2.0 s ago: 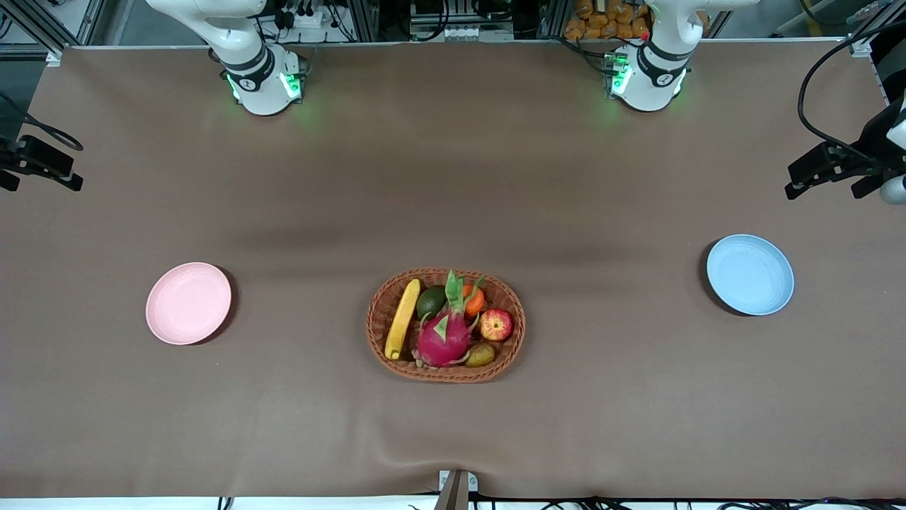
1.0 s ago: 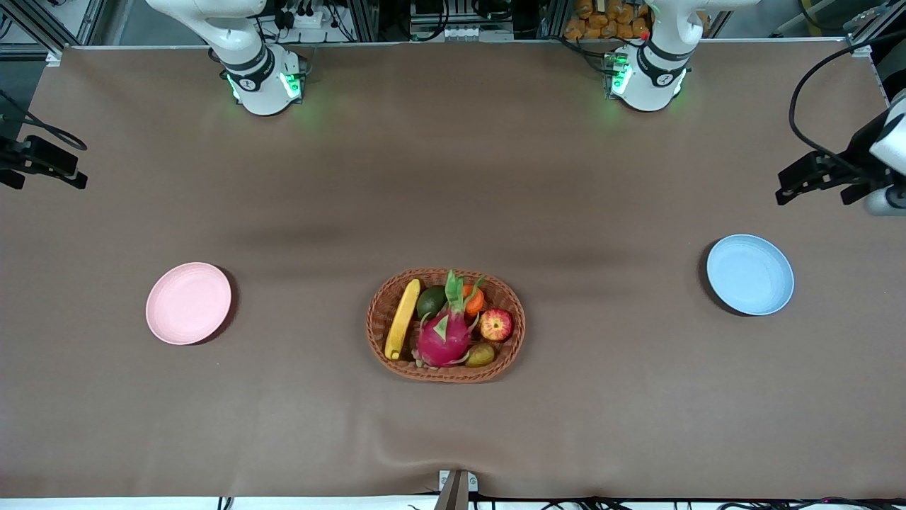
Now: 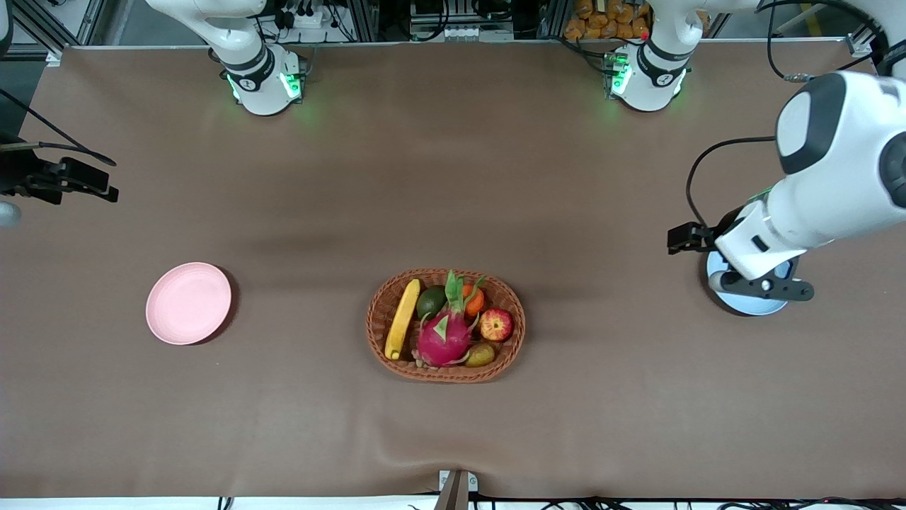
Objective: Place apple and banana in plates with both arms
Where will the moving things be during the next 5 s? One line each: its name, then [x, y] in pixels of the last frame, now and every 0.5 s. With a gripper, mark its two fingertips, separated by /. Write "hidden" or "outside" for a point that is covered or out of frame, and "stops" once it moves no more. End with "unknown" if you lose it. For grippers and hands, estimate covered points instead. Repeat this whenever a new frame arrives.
robot's left gripper: [671, 251]/[721, 257] [624, 277]/[667, 284] [551, 292]/[595, 300] [505, 299]/[547, 307] [489, 309]/[530, 320] [483, 312]/[523, 325] [483, 313]/[521, 326] [475, 312]/[513, 325] [475, 315]/[511, 328] [477, 319]/[511, 331] [481, 322]/[514, 334]
robot's right gripper: [64, 199]/[115, 197] [89, 212]/[139, 209] [92, 213]/[141, 210] [92, 213]/[141, 210] [93, 212]/[142, 209] [93, 212]/[142, 209] [102, 214]/[149, 211] [115, 220]/[162, 217] stops

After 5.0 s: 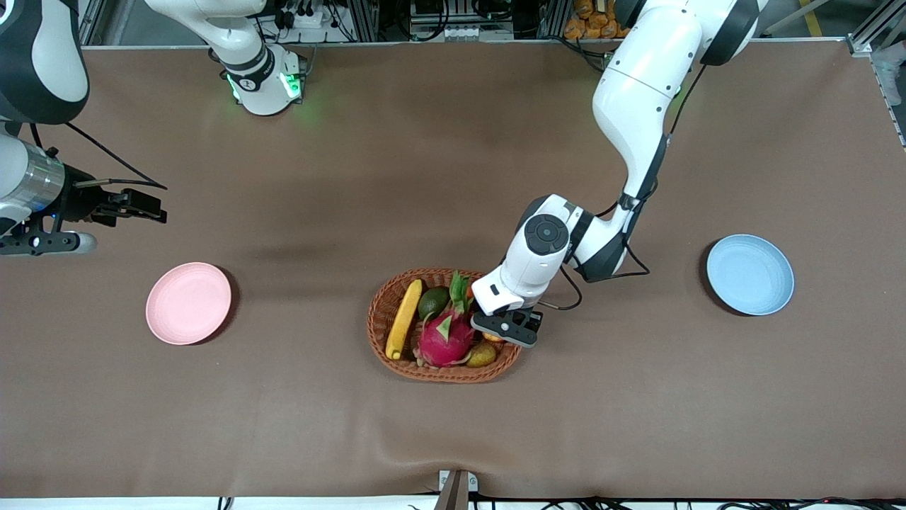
red apple: [495, 327] [495, 329] [502, 318] hidden [655, 292] [730, 274] [766, 270] stops
robot's left gripper: [481, 322]/[514, 334] [482, 324]/[510, 334] [491, 312]/[522, 323] [543, 303]/[577, 313] [640, 285]/[675, 293] [731, 265]/[764, 274] [752, 264]/[784, 272] [757, 268]/[788, 276] [750, 267]/[780, 276] [746, 266]/[785, 277] [755, 272]/[797, 286]
robot's right gripper: [117, 221]/[163, 218] [117, 221]/[163, 218] [117, 221]/[164, 218] [119, 222]/[165, 218] [146, 235]/[191, 229] [214, 271]/[256, 270] [302, 302]/[343, 302] [352, 315]/[391, 316] [367, 317]/[399, 316] [367, 326]/[399, 327] [373, 330]/[401, 335]

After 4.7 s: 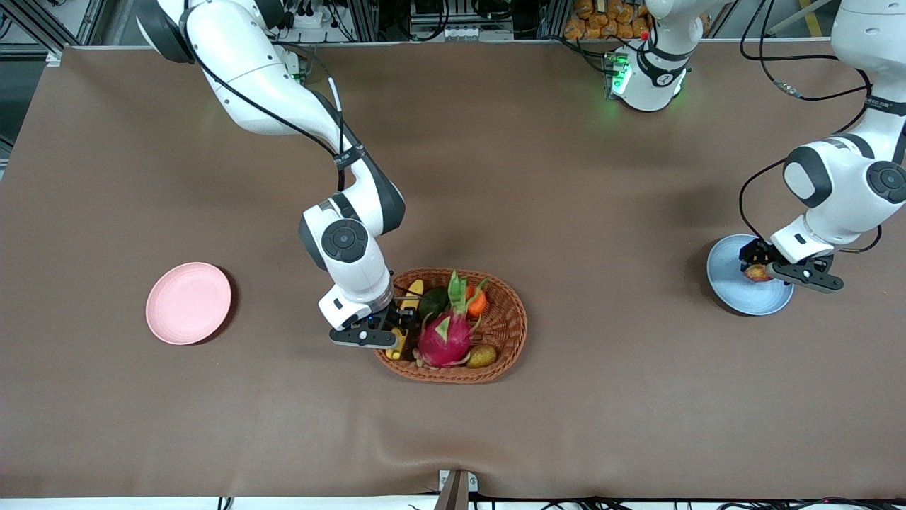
yellow banana: [403, 319] [403, 319] [403, 319] [403, 319] [401, 321] [376, 320] [318, 313] [260, 305] [217, 292] [191, 285] [184, 285]
robot's left gripper: [746, 269]/[787, 281] [768, 274]/[812, 290] [766, 277]/[813, 290] [762, 262]/[812, 272] [756, 211]/[813, 219] [788, 162]/[848, 164] [782, 161]/[843, 163] [784, 191]/[845, 192] stops
robot's right gripper: [373, 329]/[402, 332] [377, 328]/[404, 333] [385, 322]/[411, 329] [387, 321]/[409, 328] [390, 323]/[407, 329] [381, 324]/[400, 331] [342, 325]/[361, 333] [254, 309]/[274, 315] [204, 286]/[223, 290] [177, 289]/[194, 290] [180, 291]/[197, 293]

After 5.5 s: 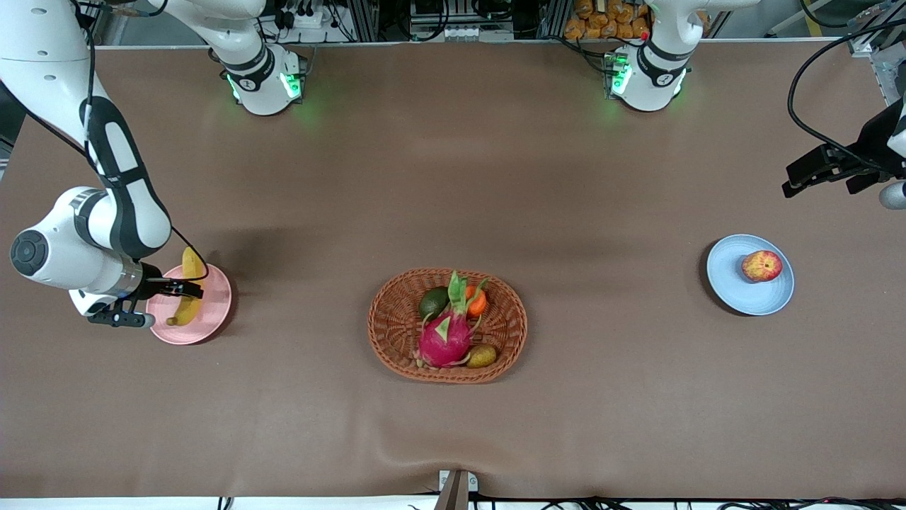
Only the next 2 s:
robot's right gripper: [170, 291]/[198, 294] [157, 289]/[193, 289] [125, 273]/[170, 267] [65, 213]/[118, 211] [42, 174]/[97, 175]

